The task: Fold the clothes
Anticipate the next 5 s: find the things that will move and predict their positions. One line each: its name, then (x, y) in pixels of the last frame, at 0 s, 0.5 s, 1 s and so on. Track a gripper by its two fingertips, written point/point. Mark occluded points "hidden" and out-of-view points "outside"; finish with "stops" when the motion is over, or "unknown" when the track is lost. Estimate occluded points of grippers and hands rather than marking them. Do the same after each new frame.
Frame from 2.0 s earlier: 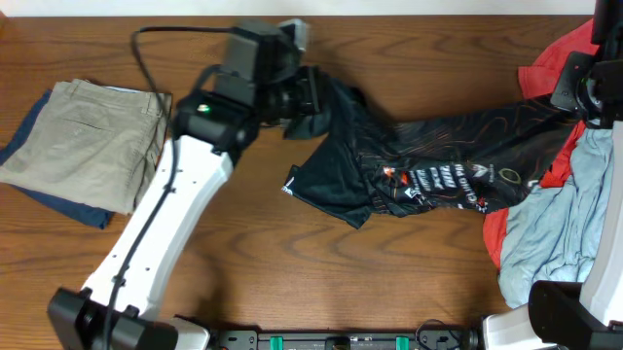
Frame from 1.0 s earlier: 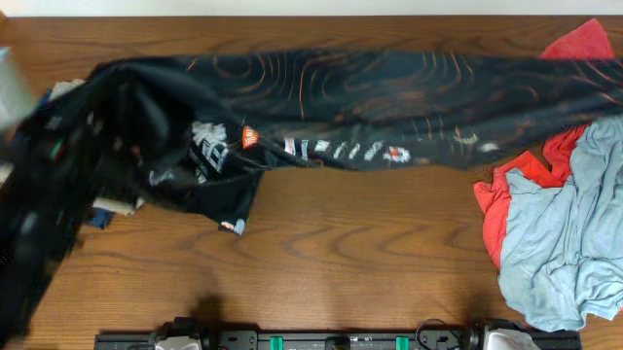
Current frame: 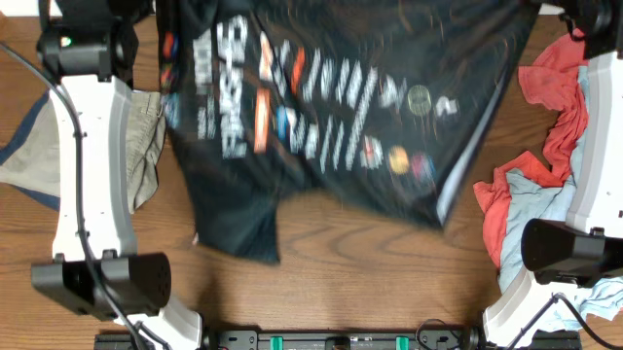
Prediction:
black printed jersey: (331, 102) (266, 33) (341, 87) (340, 105) (339, 122) (339, 131) stops
robot's left gripper: outside outside (231, 162)/(232, 162) (228, 254)/(229, 253) (219, 212)/(220, 212) (200, 160)/(225, 143) (215, 191)/(242, 174) (228, 205)/(253, 193) (254, 173)/(255, 173) (218, 169)/(237, 153) (196, 204)/(218, 190)
robot's right gripper: outside outside (531, 109)/(531, 109) (500, 191)/(500, 191) (499, 166)/(499, 166) (490, 124)/(513, 131) (480, 158)/(501, 164) (476, 174)/(493, 179) stops

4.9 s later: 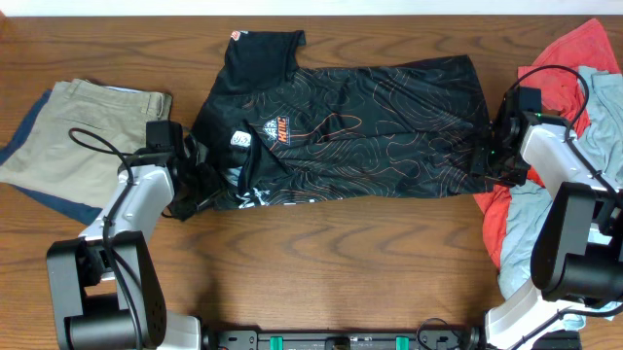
black printed jersey: (339, 130) (339, 130) (334, 135) (324, 143) (314, 151) (313, 152) (332, 186) stops
robot's left gripper: (199, 205)/(221, 190) (195, 204)/(211, 194) (198, 208)/(199, 207) (185, 239)/(186, 238) (185, 242)/(186, 241) (185, 242)/(186, 241) (191, 272)/(192, 271) (178, 239)/(193, 229) (184, 149)/(221, 131) (210, 118)/(246, 107) (246, 117)/(247, 117)
robot's right gripper: (476, 174)/(492, 179) (476, 175)/(492, 179) (476, 176)/(492, 181) (479, 189)/(488, 192) (475, 170)/(491, 175) (471, 178)/(477, 179) (499, 238)/(499, 238) (482, 176)/(510, 188) (467, 145)/(499, 156) (457, 145)/(489, 154) (457, 123)/(489, 130)

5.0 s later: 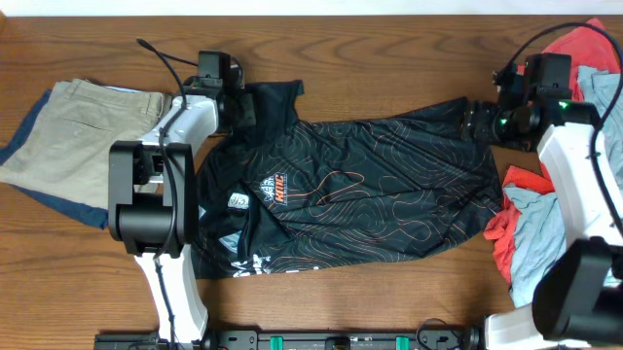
black printed jersey: (333, 189) (333, 189) (333, 189) (332, 187) (322, 153) (316, 144) (317, 154) stops
robot's left gripper: (246, 117)/(247, 117) (236, 119)/(237, 119) (237, 127)/(238, 126) (236, 119)/(237, 119) (205, 55)/(206, 55) (219, 135)/(219, 134) (198, 160)/(199, 160) (185, 179)/(208, 170) (215, 131)/(240, 122) (223, 123)/(251, 117) (236, 130)/(244, 127)
robot's right gripper: (457, 121)/(488, 129) (456, 100)/(482, 105) (454, 98)/(473, 101) (463, 100)/(463, 100) (475, 53)/(475, 53) (468, 118)/(468, 118) (482, 147)/(482, 147) (478, 155)/(507, 160) (471, 149)/(502, 155) stops

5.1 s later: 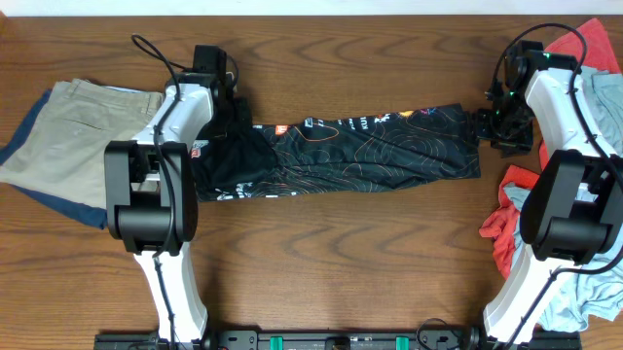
black printed jersey: (319, 156) (319, 156) (319, 156) (319, 156) (317, 156) (326, 158) (354, 161) (335, 163) stops
robot's left gripper: (240, 129)/(242, 128) (246, 120)/(247, 120) (271, 143)/(289, 141) (255, 155)/(285, 153) (250, 156)/(284, 154) (242, 161)/(276, 158) (223, 162)/(256, 154) stops
robot's right gripper: (469, 149)/(501, 155) (469, 149)/(501, 154) (469, 150)/(501, 156) (454, 157)/(485, 157) (435, 161)/(456, 160) (467, 165)/(467, 165) (481, 143)/(481, 143) (378, 161)/(384, 159) (380, 162)/(409, 150) (380, 148)/(410, 142) (394, 155)/(394, 155)

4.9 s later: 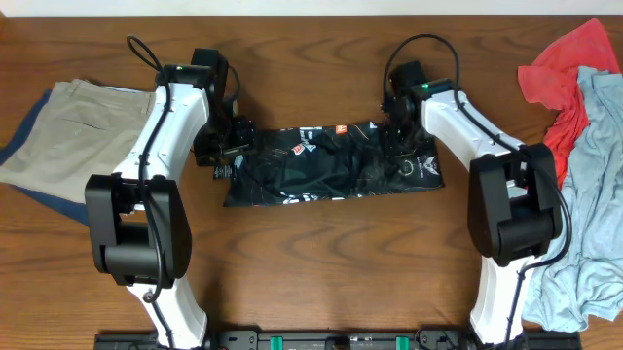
black printed jersey: (335, 163) (335, 163) (335, 163) (335, 163) (335, 164) (335, 164) (335, 165) (336, 166) (336, 166) (324, 167) (305, 167)
robot's left gripper: (223, 162)/(256, 154) (223, 162)/(256, 154) (223, 162)/(256, 154) (222, 162)/(256, 155) (217, 163)/(256, 155) (215, 163)/(256, 154) (215, 170)/(257, 161) (215, 168)/(257, 160) (220, 169)/(262, 161) (228, 178)/(268, 170) (252, 181)/(253, 181)
robot's right gripper: (392, 155)/(396, 155) (394, 144)/(396, 143) (395, 147)/(398, 147) (348, 142)/(365, 136) (363, 147)/(381, 142) (358, 157)/(375, 152) (362, 183)/(364, 182) (363, 171)/(376, 166) (373, 153)/(389, 148) (382, 155)/(400, 151) (385, 154)/(404, 149)

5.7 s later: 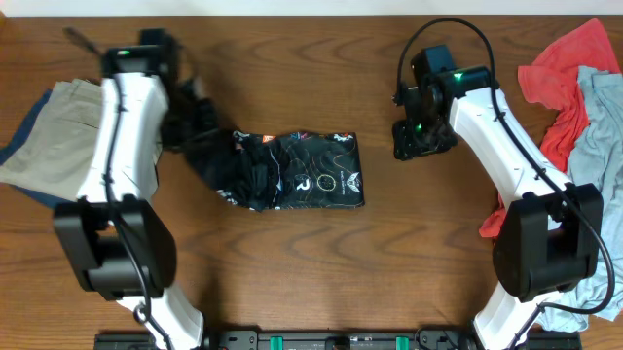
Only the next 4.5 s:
black printed jersey: (278, 168) (313, 170) (320, 172) (320, 172) (319, 172) (291, 161) (177, 117) (113, 134) (109, 134) (103, 134)
robot's left gripper: (220, 145)/(221, 144) (338, 155)/(347, 156) (297, 156)/(342, 157) (248, 148)/(288, 139) (272, 169)/(307, 160) (273, 165)/(276, 165) (124, 96)/(127, 95) (26, 173)/(59, 133) (134, 120)/(173, 97) (218, 172)/(266, 173)
robot's right gripper: (397, 154)/(417, 151) (399, 157)/(418, 153) (399, 161)/(421, 157) (399, 161)/(421, 157) (399, 162)/(421, 158) (401, 164)/(423, 160) (402, 164)/(424, 160) (403, 166)/(425, 162) (389, 166)/(432, 159) (426, 169)/(470, 177)

